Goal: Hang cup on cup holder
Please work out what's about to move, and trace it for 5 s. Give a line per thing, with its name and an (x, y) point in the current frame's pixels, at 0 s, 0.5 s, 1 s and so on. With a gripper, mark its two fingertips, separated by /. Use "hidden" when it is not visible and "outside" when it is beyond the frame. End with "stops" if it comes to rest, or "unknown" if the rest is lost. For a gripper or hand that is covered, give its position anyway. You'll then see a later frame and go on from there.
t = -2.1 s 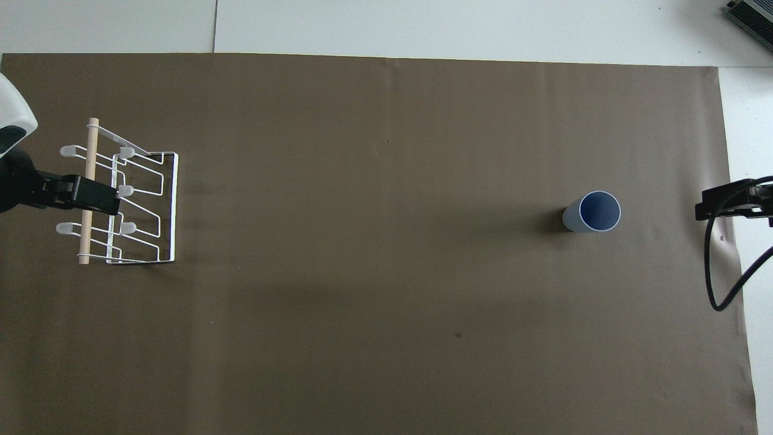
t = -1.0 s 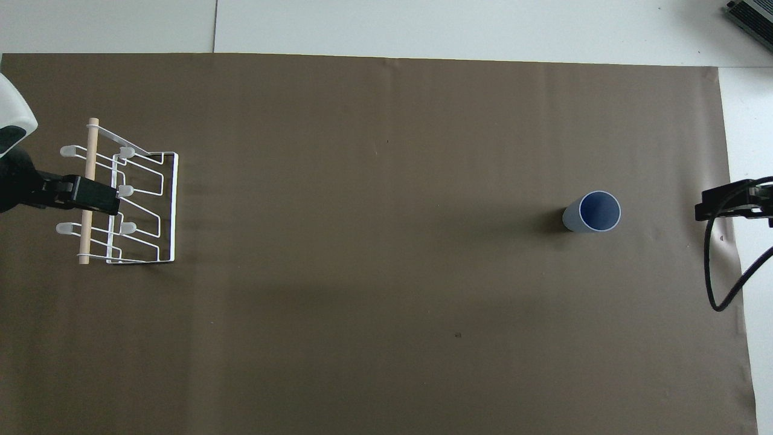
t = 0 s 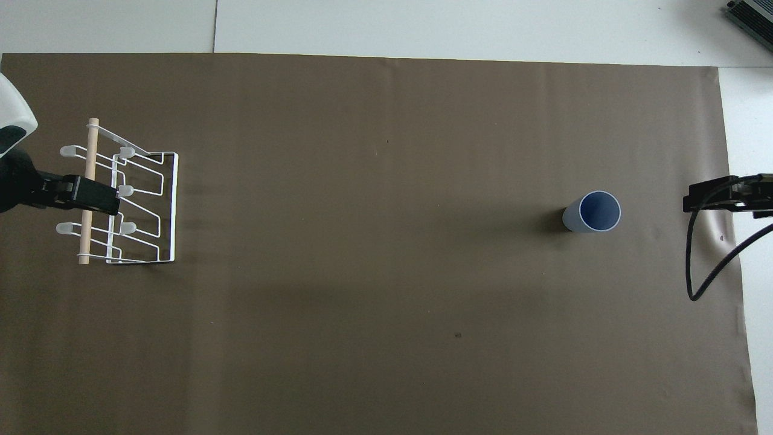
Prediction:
blue plastic cup: (592, 213) (592, 213) (592, 213) (592, 213) (592, 213) (592, 213) (590, 208) (588, 199) (545, 179) (504, 162) (461, 143)
robot's left gripper: (107, 204)/(39, 198) (107, 204)/(39, 198) (107, 204)/(39, 198) (107, 204)/(39, 198) (107, 204)/(39, 198) (107, 204)/(39, 198) (107, 204)/(39, 198) (107, 204)/(39, 198) (107, 204)/(39, 198) (107, 204)/(39, 198) (161, 198)/(103, 217)
robot's right gripper: (755, 211)/(689, 204) (707, 206)/(649, 202) (668, 215)/(618, 216) (646, 199)/(600, 198) (645, 203)/(601, 203) (628, 208)/(599, 207) (613, 208)/(611, 208) (613, 197)/(611, 197) (570, 179)/(569, 179) (530, 167)/(529, 166) (486, 154)/(486, 153)

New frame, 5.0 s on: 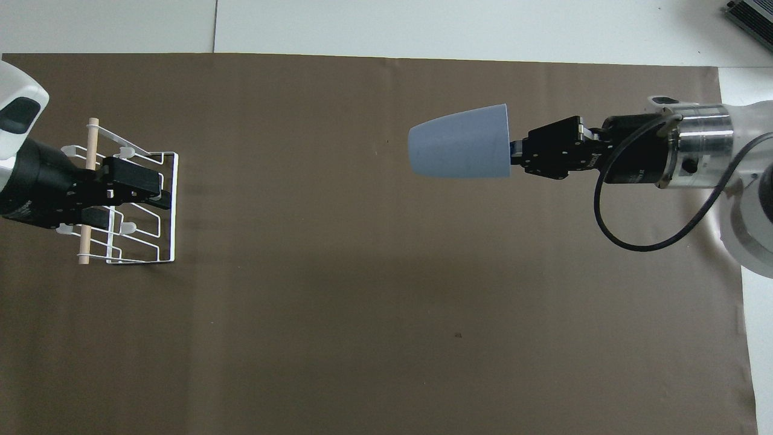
blue plastic cup: (461, 143) (423, 143) (394, 149) (373, 155) (372, 157) (373, 158) (373, 158) (370, 156) (360, 155) (334, 162) (280, 177)
robot's left gripper: (161, 198)/(103, 217) (229, 148)/(200, 214) (270, 125)/(267, 204) (310, 113)/(315, 186) (346, 122)/(350, 194) (358, 125)/(363, 187) (359, 127)/(364, 185) (355, 124)/(360, 182) (345, 124)/(349, 180) (320, 131)/(320, 184) (261, 148)/(256, 195)
robot's right gripper: (486, 154)/(486, 153) (443, 159)/(444, 157) (416, 166)/(416, 164) (398, 172)/(398, 171) (398, 173)/(399, 171) (399, 175)/(399, 173) (399, 175)/(399, 173) (401, 179)/(402, 166) (412, 178)/(413, 160) (474, 189)/(473, 160) (532, 198)/(507, 182)

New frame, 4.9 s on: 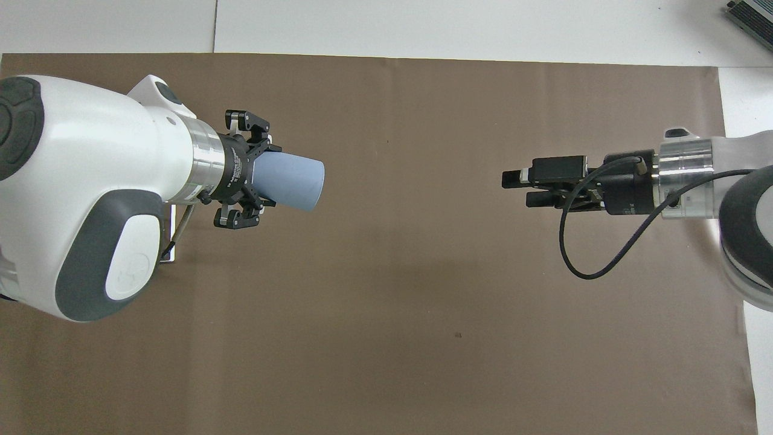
blue plastic cup: (287, 179) (235, 167) (178, 151) (142, 143) (139, 150) (141, 158) (143, 161) (145, 161) (145, 161) stops
robot's left gripper: (273, 149)/(268, 197) (214, 138)/(205, 183) (160, 123)/(140, 163) (116, 106)/(91, 143) (122, 117)/(93, 149) (126, 131)/(97, 160) (130, 131)/(100, 160) stops
robot's right gripper: (523, 199)/(502, 180) (575, 197)/(534, 194) (646, 191)/(597, 193) (716, 196)/(659, 194) (769, 208)/(703, 202) (768, 212)/(701, 205) (761, 215)/(695, 207) (764, 217)/(698, 209) (769, 218)/(703, 209) (764, 220)/(699, 212) (763, 221)/(698, 212)

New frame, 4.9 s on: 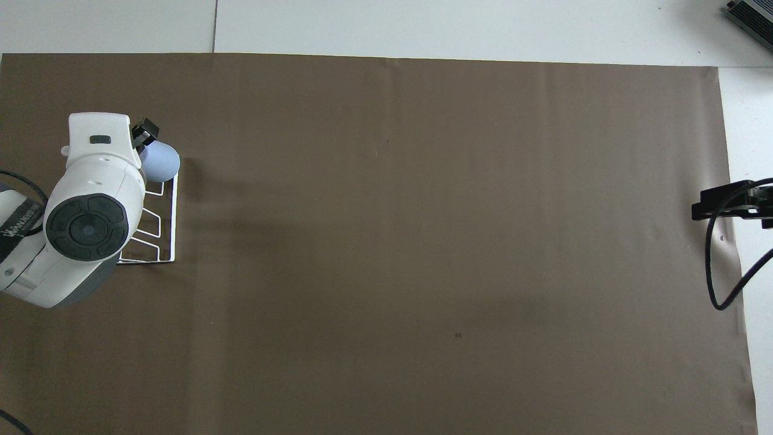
robot's left gripper: (133, 129)/(98, 162) (150, 123)/(110, 158) (230, 138)/(187, 175) (220, 161)/(168, 198) (178, 192)/(113, 205) (137, 209)/(64, 208) (108, 223)/(38, 215) (103, 213)/(35, 206) (102, 211)/(32, 204) (95, 214)/(26, 208) (92, 214)/(24, 208)
robot's right gripper: (763, 221)/(697, 212) (765, 220)/(698, 212) (765, 220)/(699, 213) (772, 222)/(705, 214) outside/(732, 220) outside/(730, 221) outside/(722, 221) (769, 213)/(702, 204) stops

